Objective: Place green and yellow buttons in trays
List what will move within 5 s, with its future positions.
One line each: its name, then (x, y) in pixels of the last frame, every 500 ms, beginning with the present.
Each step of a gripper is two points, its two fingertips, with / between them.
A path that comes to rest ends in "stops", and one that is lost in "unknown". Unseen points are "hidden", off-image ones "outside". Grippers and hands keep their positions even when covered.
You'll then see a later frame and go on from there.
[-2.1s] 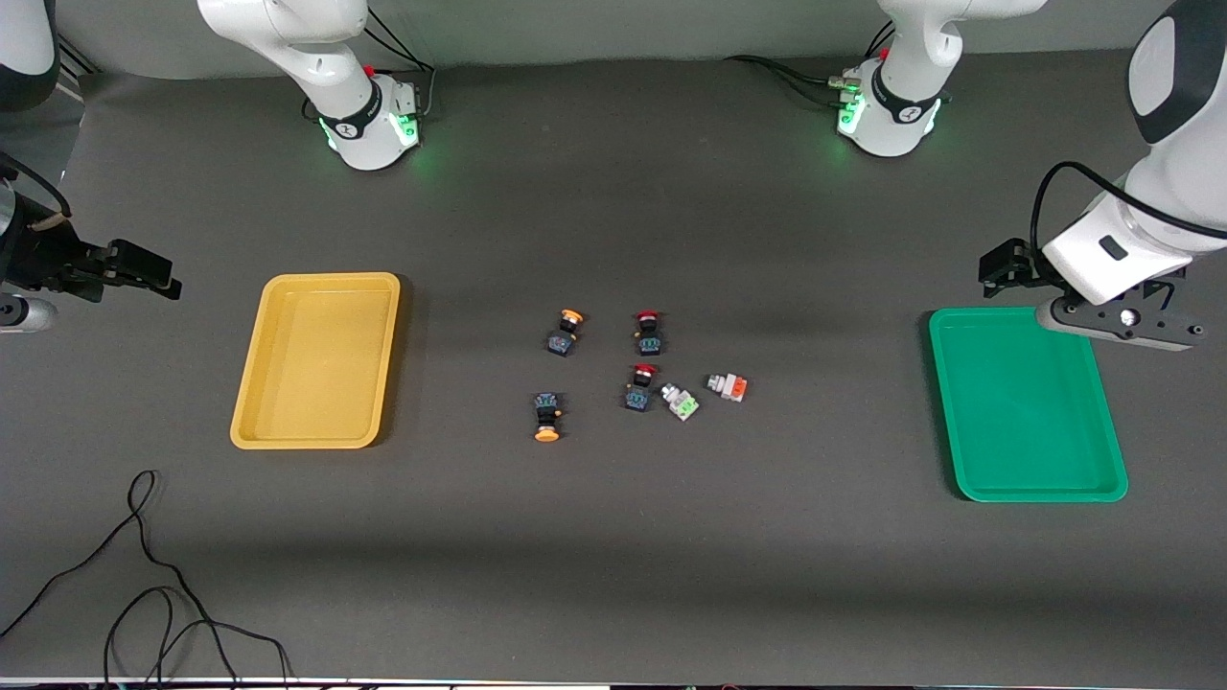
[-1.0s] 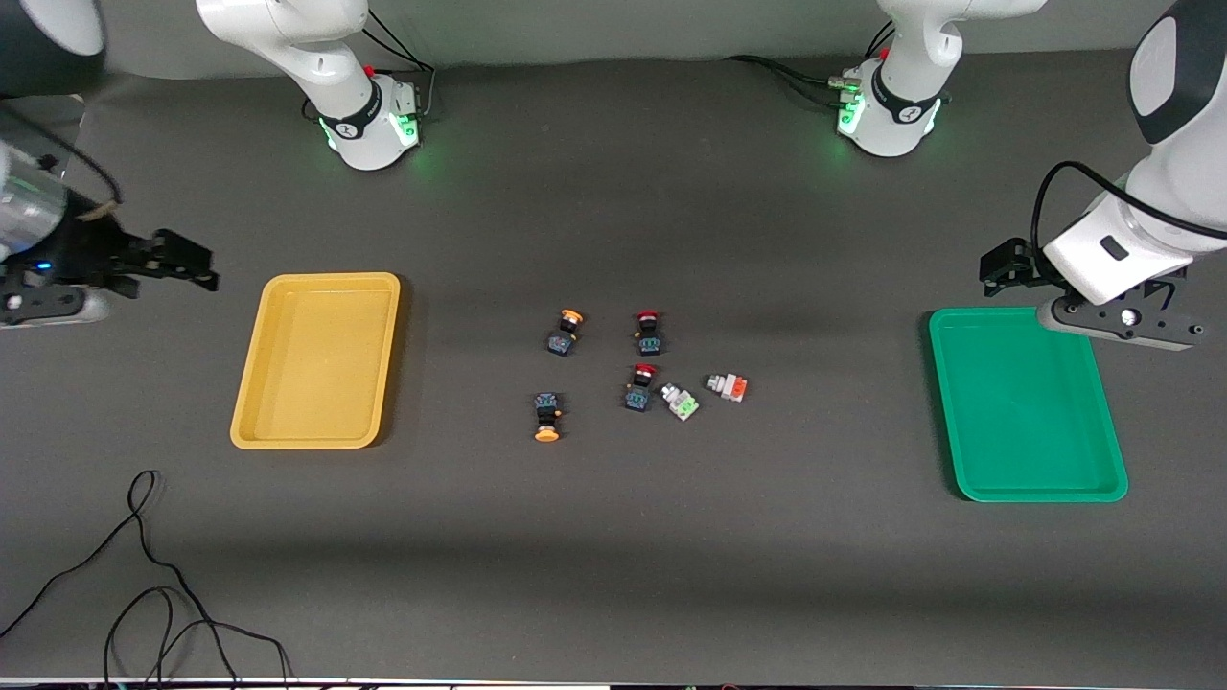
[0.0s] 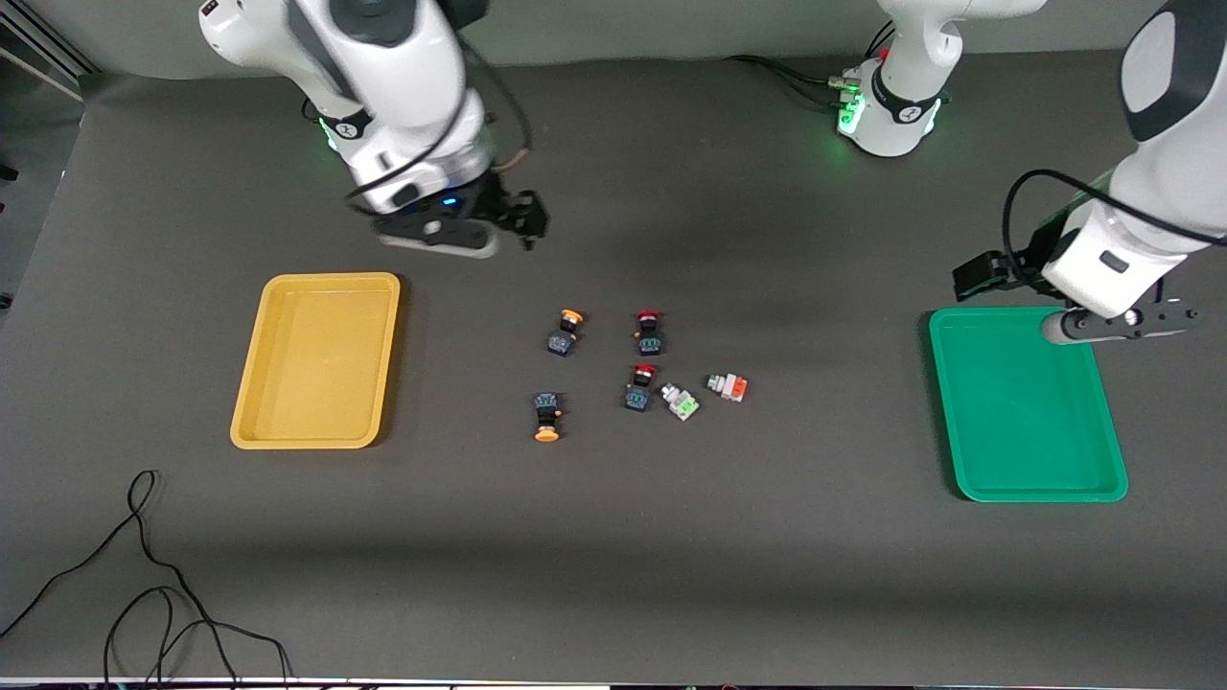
black button with yellow cap: (564, 332) (564, 332) (564, 332) (564, 332) (566, 332) (569, 332) (563, 314) (399, 330) (331, 348) (296, 364) (286, 376)
white and orange button: (727, 387) (727, 387) (727, 387) (727, 387) hidden hidden hidden (830, 341) (897, 355) (983, 373) (1012, 390)
robot's left gripper: (956, 296)/(1028, 287) (857, 334)/(915, 307) (766, 378)/(813, 343) (728, 401)/(765, 363) (716, 399)/(748, 362) (716, 401)/(740, 373) (721, 398)/(736, 383) (792, 364)/(814, 351) (946, 346)/(973, 338) (1015, 375)/(1043, 371) (996, 398)/(1021, 396)
robot's right gripper: (466, 233)/(530, 244) (501, 257)/(560, 269) (522, 311)/(571, 323) (528, 330)/(574, 343) (533, 337)/(575, 349) (546, 343)/(565, 349) (540, 330)/(562, 336) (400, 338)/(426, 342) (229, 365)/(254, 364) (268, 379)/(289, 376) (260, 390)/(294, 385)

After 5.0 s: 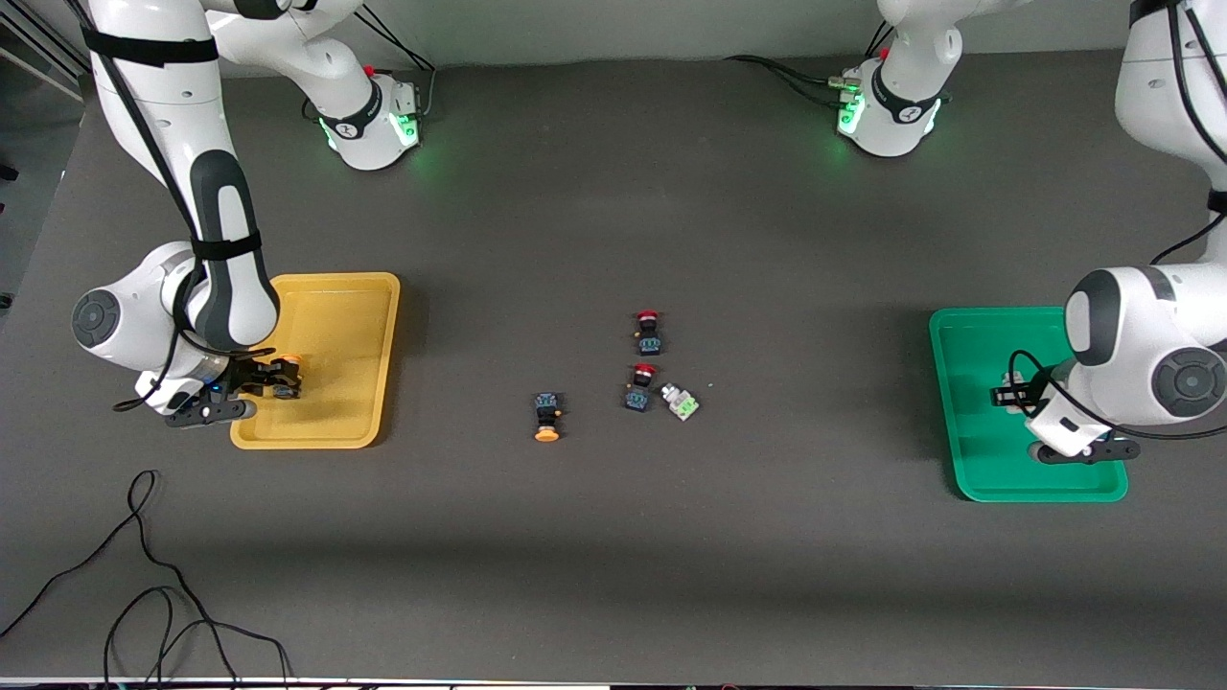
black button with yellow cap: (546, 416) (546, 416) (546, 416) (546, 416) (546, 416) (546, 416) (546, 416) (529, 410) (502, 402) (356, 388) (306, 368)
white and orange button: (1014, 389) (993, 399) stops
robot's left gripper: (999, 397)/(1024, 395) (977, 402)/(1000, 402) (973, 401)/(1016, 401) (998, 377)/(1051, 376) (968, 353)/(1024, 347) (789, 393)/(835, 369) (691, 427)/(723, 395) (663, 426)/(690, 395) (663, 415)/(685, 393) (669, 412)/(685, 397) (741, 389)/(761, 374)
robot's right gripper: (261, 390)/(293, 385) (205, 393)/(255, 384) (269, 400)/(327, 395) (425, 402)/(483, 404) (483, 411)/(538, 414) (511, 431)/(562, 433) (526, 433)/(567, 434) (536, 437)/(553, 438) (493, 418)/(512, 418) (339, 401)/(359, 400) (301, 383)/(318, 380)

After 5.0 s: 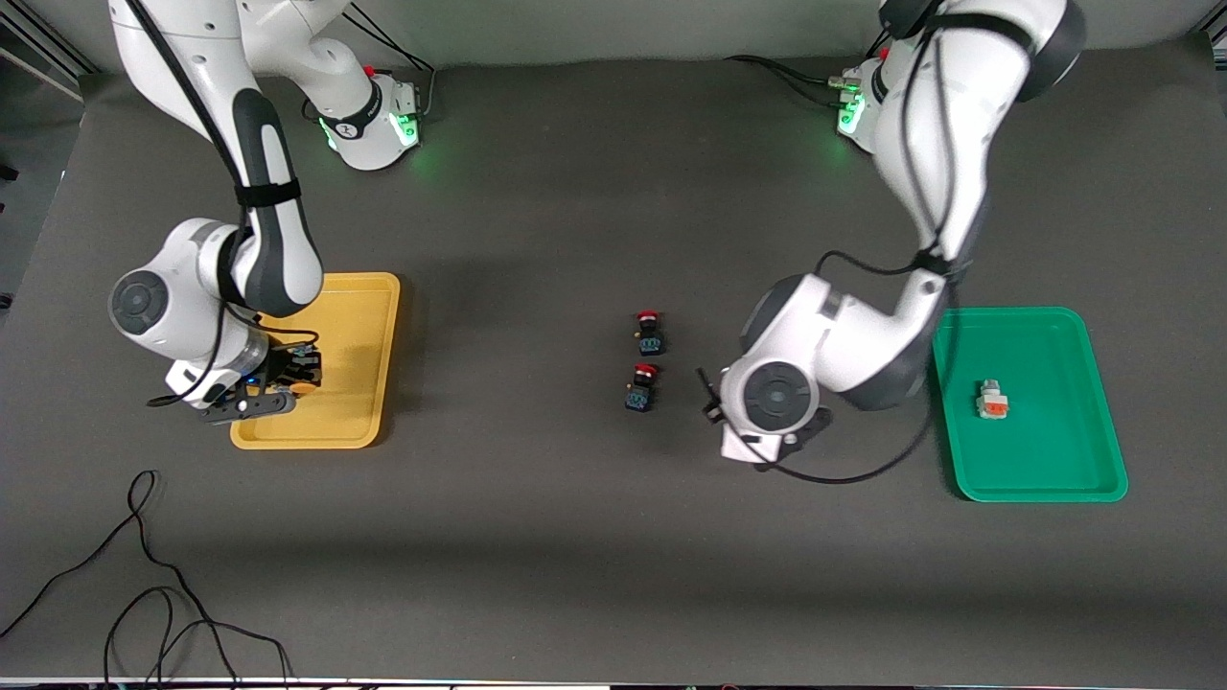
black button with yellow cap: (303, 368) (332, 371) (335, 378) stops
white and green button: hidden (857, 347) (993, 347) (1068, 356) (1069, 376) (1051, 388) (1033, 393) (1030, 393) (1030, 395) stops
robot's left gripper: (730, 392)/(750, 378) (853, 354)/(880, 344) (986, 352)/(1017, 348) (1079, 356)/(1109, 357) (1073, 378)/(1100, 380) (1035, 388)/(1059, 391) (1017, 389)/(1040, 391) (1014, 390)/(1036, 392) (1014, 393)/(1036, 395) (1013, 402)/(1035, 403) (1017, 403)/(1068, 404)
robot's right gripper: (298, 384)/(315, 381) (327, 386)/(344, 382) (316, 398)/(356, 386) (270, 402)/(321, 386) (228, 383)/(286, 366) (196, 350)/(266, 337) (158, 325)/(230, 314) (115, 311)/(185, 304) (111, 310)/(182, 303) (106, 311)/(178, 304) (100, 313)/(173, 306)

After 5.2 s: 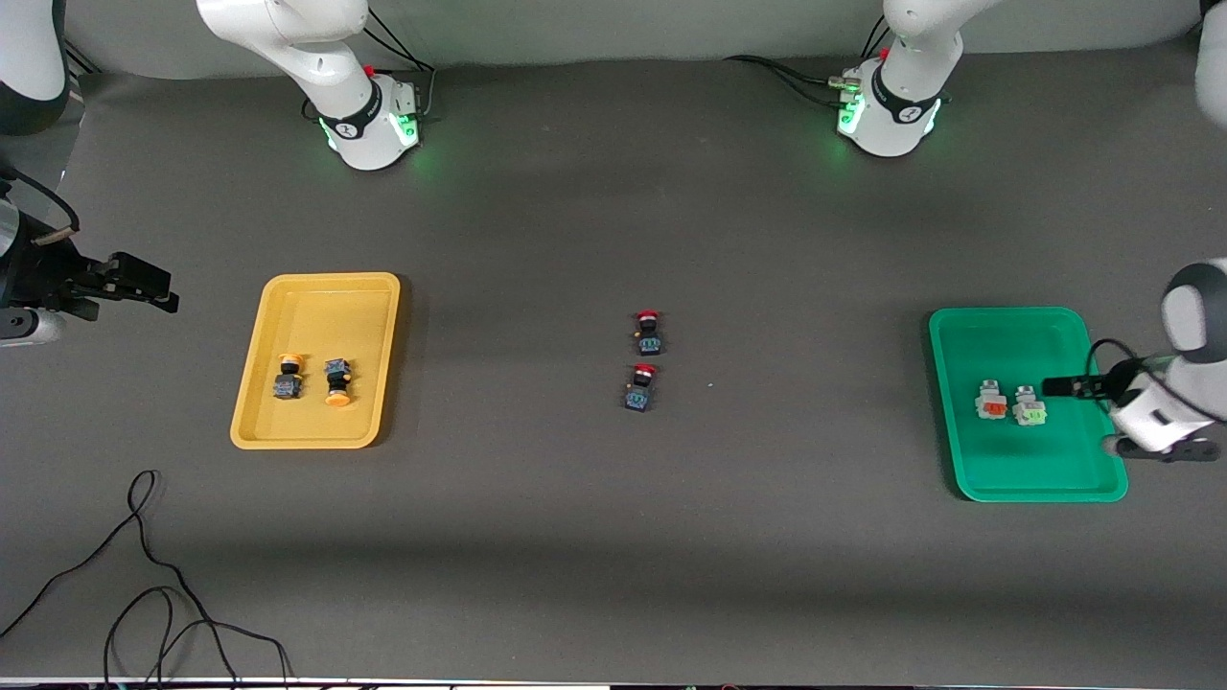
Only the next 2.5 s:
robot's left gripper: (1044, 390)/(1102, 391) (1111, 313)/(1189, 316) (1136, 290)/(1224, 296) (1125, 290)/(1212, 298) (1087, 294)/(1175, 304) (1052, 281)/(1140, 291)

